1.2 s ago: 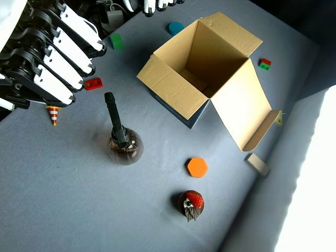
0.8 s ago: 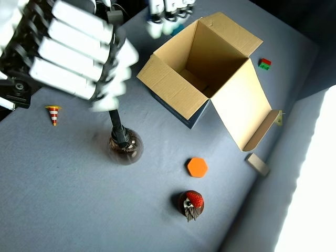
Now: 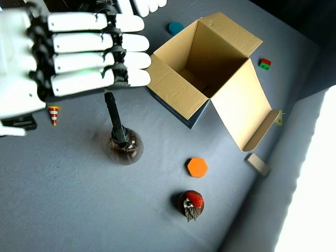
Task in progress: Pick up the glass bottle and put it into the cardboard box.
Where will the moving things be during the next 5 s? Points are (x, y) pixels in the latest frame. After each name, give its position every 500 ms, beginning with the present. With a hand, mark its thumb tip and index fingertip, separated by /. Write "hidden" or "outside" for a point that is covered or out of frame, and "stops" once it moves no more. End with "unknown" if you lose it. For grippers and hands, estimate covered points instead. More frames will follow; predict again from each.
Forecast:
brown glass spray bottle with black trigger: (123, 138) (123, 138) (123, 138) (123, 138) (123, 138) (123, 138) (122, 137) (121, 134) (118, 128) (115, 123) (115, 109)
left robot hand: (79, 37)/(143, 24) (76, 83)/(139, 68) (81, 117)/(143, 106) (89, 129)/(151, 122) (99, 132)/(161, 126) (107, 134)/(168, 129) (110, 134)/(168, 129) (111, 133)/(162, 129) (109, 128)/(151, 125) (106, 124)/(140, 122) (101, 103)/(141, 104)
right robot hand: (87, 0)/(129, 18) (80, 3)/(131, 25) (86, 15)/(138, 38) (95, 28)/(146, 47) (85, 36)/(135, 53) (83, 43)/(133, 59) (87, 48)/(136, 63) (85, 49)/(134, 66) (89, 49)/(137, 65) stops

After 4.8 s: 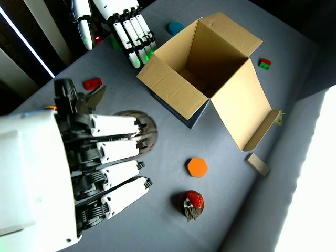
brown glass spray bottle with black trigger: (110, 126) (123, 85) (147, 44) (176, 31) (202, 37) (208, 45) (208, 45) (208, 49) (204, 57) (203, 59) (203, 59)
left robot hand: (99, 126)/(138, 127) (105, 70)/(146, 69) (131, 22)/(169, 21) (167, 11)/(199, 11) (197, 20)/(225, 20) (204, 29)/(228, 29) (204, 28)/(228, 27) (200, 30)/(231, 30) (191, 23)/(239, 19) (166, 6)/(223, 14) (119, 26)/(157, 59)
right robot hand: (90, 49)/(138, 67) (91, 49)/(138, 66) (92, 49)/(139, 66) (93, 48)/(140, 66) (94, 46)/(141, 65) (94, 47)/(141, 66) (93, 49)/(140, 69) (93, 49)/(140, 67) (91, 48)/(138, 66) (89, 44)/(138, 64) (88, 30)/(136, 53)

